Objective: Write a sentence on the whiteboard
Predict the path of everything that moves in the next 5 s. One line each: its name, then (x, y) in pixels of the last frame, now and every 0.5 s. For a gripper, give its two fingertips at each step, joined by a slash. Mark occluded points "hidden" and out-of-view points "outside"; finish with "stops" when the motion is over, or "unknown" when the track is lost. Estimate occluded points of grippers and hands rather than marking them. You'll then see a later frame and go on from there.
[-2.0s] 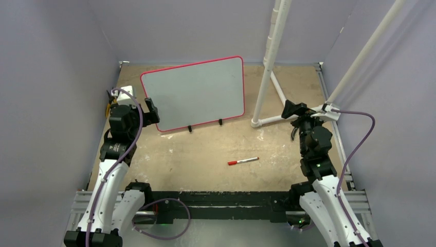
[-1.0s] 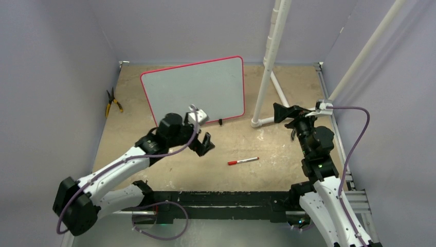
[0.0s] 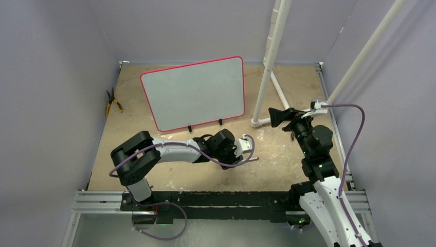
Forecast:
white marker: (245, 160) (245, 160) (242, 149) (235, 150) (236, 152) (237, 153) (237, 153) (238, 153) (239, 151) (241, 144) (253, 132)
robot's left gripper: (233, 159)/(235, 166) (236, 163)/(236, 164) (229, 154)/(230, 155) (222, 154)/(222, 155) (223, 157)/(223, 158) (223, 157)/(224, 158) (223, 152)/(225, 163) (224, 154)/(225, 162) (226, 156)/(226, 158) (222, 149)/(222, 151) (215, 150)/(216, 152)
robot's right gripper: (271, 108)/(288, 108) (271, 108)/(289, 108) (266, 113)/(283, 111) (244, 144)/(251, 136) (240, 152)/(243, 147) (237, 153)/(238, 151) (236, 152)/(236, 152) (237, 154)/(237, 154) (238, 150)/(238, 149) (244, 142)/(244, 142) (252, 134)/(253, 133)

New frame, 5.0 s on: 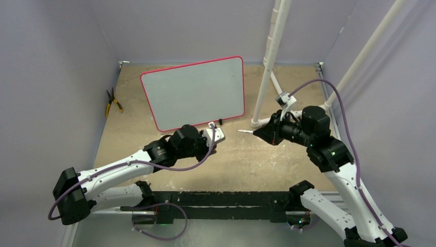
red-framed whiteboard: (196, 93) (196, 93) (196, 93) (196, 93) (196, 93) (196, 93) (196, 93) (195, 94) (194, 97) (196, 111) (204, 121)
white marker: (253, 132) (263, 121) (274, 117) (277, 115) (276, 115) (274, 115) stops
robot's left gripper: (215, 149)/(216, 151) (233, 153)/(235, 154) (255, 154)/(258, 156) (242, 150)/(254, 156) (197, 133)/(210, 133) (186, 131)/(197, 129) (187, 130)/(193, 129) (189, 127)/(191, 127) (187, 132)/(189, 131) (189, 143)/(191, 143) (196, 154)/(198, 154)
robot's right gripper: (255, 131)/(256, 130) (267, 120)/(268, 120) (278, 117)/(279, 117) (279, 116)/(280, 116) (277, 115)/(278, 115) (274, 115)/(275, 115) stops

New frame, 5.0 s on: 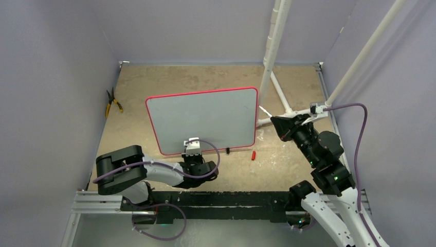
red-framed whiteboard: (204, 121) (214, 124) (218, 125) stops
white marker: (271, 116) (271, 117) (268, 120) (263, 121) (261, 121) (256, 120) (235, 126) (207, 137) (189, 133) (182, 124) (182, 124)
robot's left gripper: (195, 153)/(197, 153) (203, 156)/(205, 156) (207, 158)/(216, 158) (212, 161)/(227, 165) (215, 110)/(232, 118) (177, 82)/(194, 85) (152, 94)/(168, 93) (149, 98)/(166, 98) (152, 97)/(166, 99) (158, 98)/(171, 101) (164, 100)/(173, 103)
robot's right gripper: (273, 116)/(274, 116) (273, 117)/(275, 117) (271, 120)/(272, 119) (268, 122)/(269, 122) (267, 123)/(268, 123) (262, 124)/(262, 123) (255, 117)/(256, 117) (217, 134)/(218, 133) (191, 133)/(192, 132) (185, 125)/(186, 124) (185, 124)/(186, 123)

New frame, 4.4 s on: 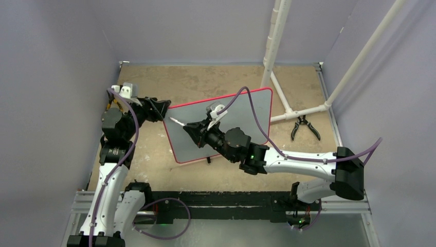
white marker: (182, 124) (182, 124) (181, 123) (181, 123) (184, 126) (186, 128) (187, 126) (187, 122) (191, 127) stops
robot's left gripper: (158, 98)/(169, 101) (162, 99)/(173, 103) (167, 101)/(174, 105) stops
robot's right gripper: (185, 125)/(186, 124) (185, 125)/(186, 124) (183, 123)/(184, 122) (183, 122)/(184, 121) (184, 123)/(185, 122) (188, 128)/(189, 127) (190, 125)/(191, 124) (190, 122)/(191, 121) (193, 126)/(194, 125) stops

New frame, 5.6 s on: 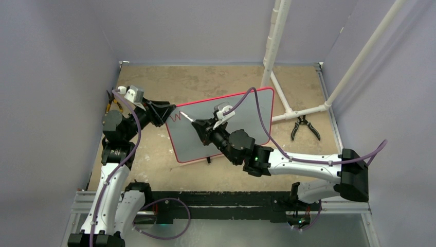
white marker: (191, 120) (193, 121) (195, 124) (195, 125) (194, 125) (196, 126) (197, 125) (197, 122) (198, 125) stops
robot's right gripper: (194, 120)/(195, 120) (197, 123)/(198, 122) (198, 125)/(199, 124) (199, 123)/(200, 122) (197, 125)/(198, 124) (199, 126)/(200, 125) (200, 124)/(201, 124) (200, 122)/(201, 121) (200, 125)/(202, 124) stops

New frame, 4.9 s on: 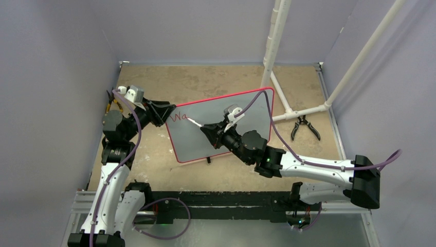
white marker: (200, 125) (198, 124) (199, 121) (201, 119) (202, 125) (203, 125) (204, 122) (207, 119) stops
robot's right gripper: (202, 125)/(203, 125) (202, 125)/(203, 124) (201, 120)/(202, 119) (204, 119)/(205, 118) (205, 124)/(206, 124) (205, 125)/(206, 124) (206, 122)/(207, 122) (210, 119)/(211, 119) (209, 122)/(210, 122) stops

